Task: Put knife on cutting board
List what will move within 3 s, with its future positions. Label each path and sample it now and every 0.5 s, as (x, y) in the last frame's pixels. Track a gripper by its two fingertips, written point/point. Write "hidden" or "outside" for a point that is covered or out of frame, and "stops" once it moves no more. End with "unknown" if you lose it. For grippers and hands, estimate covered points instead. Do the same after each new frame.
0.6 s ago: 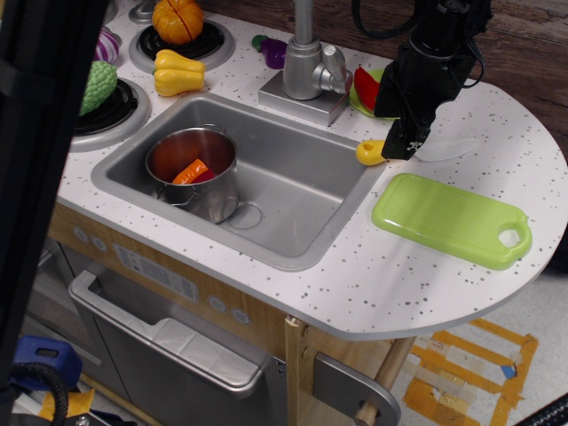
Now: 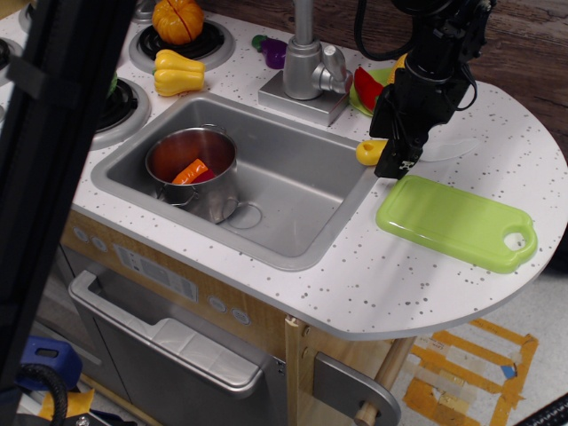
toy knife with yellow handle: (417, 151) (417, 151) (420, 153) (424, 155) (421, 155) (421, 155) (437, 147)
black gripper: (388, 176)/(380, 136) (375, 159)/(370, 122) (378, 157)/(372, 122) (375, 165)/(371, 136) (373, 165)/(370, 143) (373, 166)/(369, 144) (388, 161)/(383, 138)

